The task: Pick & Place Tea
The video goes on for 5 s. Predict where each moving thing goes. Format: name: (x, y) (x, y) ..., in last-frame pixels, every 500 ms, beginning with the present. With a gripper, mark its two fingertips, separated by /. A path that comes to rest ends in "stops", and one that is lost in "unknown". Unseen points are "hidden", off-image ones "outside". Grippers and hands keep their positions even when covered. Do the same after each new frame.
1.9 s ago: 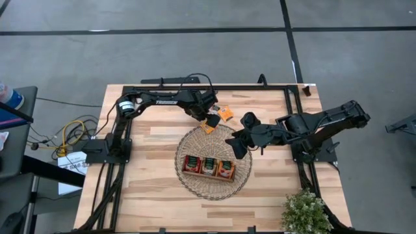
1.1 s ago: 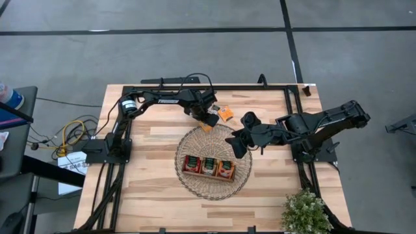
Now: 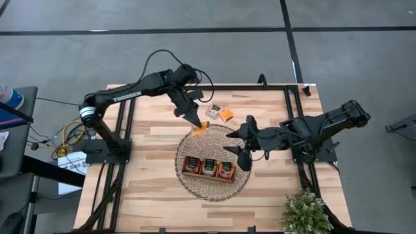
orange tea packet: (200, 128) (196, 132) (193, 136) (192, 136) (191, 136) (192, 136) (198, 135) (215, 169) (227, 189) stops
robot's left gripper: (201, 127)/(201, 127) (196, 131)/(196, 131) (194, 136)/(194, 136) (195, 135)/(195, 135) (195, 135)/(195, 135) (195, 135)/(195, 135) (200, 131)/(200, 131) (195, 133)/(195, 133) (193, 120)/(193, 120) (192, 110)/(192, 110) (190, 113)/(190, 113)
robot's right gripper: (223, 147)/(226, 136) (214, 135)/(216, 120) (203, 141)/(203, 128) (201, 141)/(201, 131) (201, 138)/(200, 134) (200, 135)/(200, 135) (201, 133)/(201, 133) (206, 130)/(206, 126) (233, 156)/(233, 147) (243, 185)/(246, 179) (240, 187)/(244, 177)

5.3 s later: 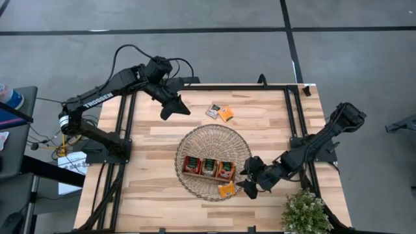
orange tea packet: (227, 189) (227, 189) (227, 189) (226, 189) (226, 191) (226, 192) (224, 174) (217, 134) (211, 115) (211, 104) (210, 103)
robot's left gripper: (190, 114)/(190, 114) (190, 113)/(190, 113) (190, 113)/(190, 113) (190, 113)/(190, 113) (190, 114)/(190, 114) (188, 118)/(188, 118) (192, 116)/(190, 118) (202, 102)/(200, 104) (205, 93)/(204, 97) (205, 91)/(204, 96) (209, 90)/(208, 96)
robot's right gripper: (237, 185)/(240, 175) (236, 193)/(238, 184) (228, 197)/(231, 188) (229, 196)/(231, 190) (231, 193)/(231, 193) (231, 196)/(231, 196) (228, 180)/(228, 180) (220, 139)/(220, 139) (213, 120)/(213, 120) (213, 110)/(213, 110) (211, 107)/(211, 107)

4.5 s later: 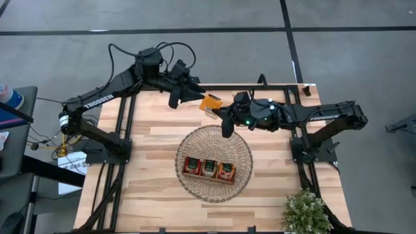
orange tea packet: (211, 104) (210, 103) (209, 102) (209, 105) (200, 115) (184, 129) (184, 132) (184, 135) stops
robot's left gripper: (205, 91)/(204, 96) (209, 90)/(208, 96) (209, 90)/(209, 93) (208, 96)/(208, 96) (198, 109)/(198, 109) (185, 119)/(185, 119) (187, 120)/(187, 120) (187, 121)/(187, 121) (189, 129)/(189, 129) stops
robot's right gripper: (213, 110)/(213, 110) (211, 107)/(211, 107) (211, 108)/(211, 108) (209, 110)/(210, 108) (211, 119)/(213, 112) (217, 128)/(218, 117) (196, 126)/(197, 118) (195, 131)/(196, 124) (190, 135)/(189, 129) (190, 140)/(190, 135) (190, 142)/(190, 139)

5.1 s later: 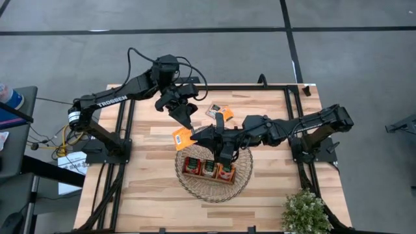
orange tea packet: (185, 138) (184, 137) (185, 134) (185, 130) (185, 129) (188, 131) (203, 141) (214, 152) (226, 164) (226, 166) (226, 169)
robot's left gripper: (190, 128)/(190, 128) (190, 128)/(190, 128) (193, 127)/(193, 127) (196, 125)/(196, 125) (199, 124)/(196, 124) (201, 122)/(197, 122) (204, 106)/(200, 109) (188, 97)/(187, 102) (177, 99)/(177, 104) stops
robot's right gripper: (190, 141)/(190, 139) (190, 138)/(190, 136) (190, 135)/(190, 135) (191, 132)/(191, 132) (191, 132)/(191, 132) (193, 134)/(193, 134) (208, 141)/(208, 141) (222, 161)/(222, 161) (224, 169)/(224, 169) stops

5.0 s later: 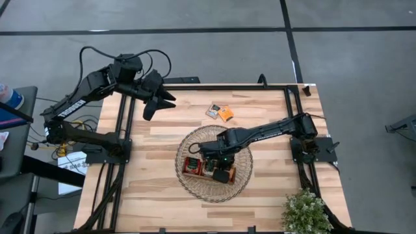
robot's left gripper: (176, 100)/(175, 106) (176, 100)/(175, 106) (176, 100)/(175, 106) (176, 100)/(175, 106) (175, 99)/(175, 104) (173, 104)/(173, 109) (179, 92)/(181, 97) (199, 100)/(204, 102) (209, 95)/(216, 98) (210, 103)/(216, 107) (209, 104)/(216, 107)
robot's right gripper: (223, 169)/(223, 169) (225, 170)/(225, 170) (222, 170)/(222, 170) (222, 173)/(223, 168) (222, 138)/(226, 133) (223, 112)/(231, 109) (218, 110)/(227, 103) (222, 108)/(232, 100) (218, 114)/(228, 107) (219, 119)/(228, 112) (215, 117)/(224, 110)

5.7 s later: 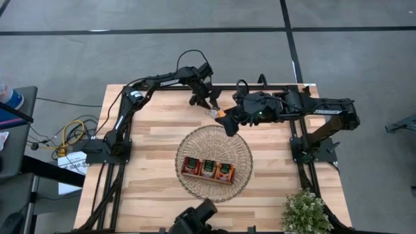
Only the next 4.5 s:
robot's left gripper: (211, 109)/(218, 107) (208, 95)/(213, 95) (191, 76)/(194, 78) (176, 77)/(180, 80) stops
robot's right gripper: (215, 120)/(223, 112) (228, 113)/(238, 106) (225, 105)/(235, 101) (227, 117)/(236, 112) (226, 118)/(235, 115) (227, 119)/(236, 116) (231, 118)/(234, 116) (225, 114)/(232, 109) (226, 119)/(233, 113) (228, 121)/(235, 114)

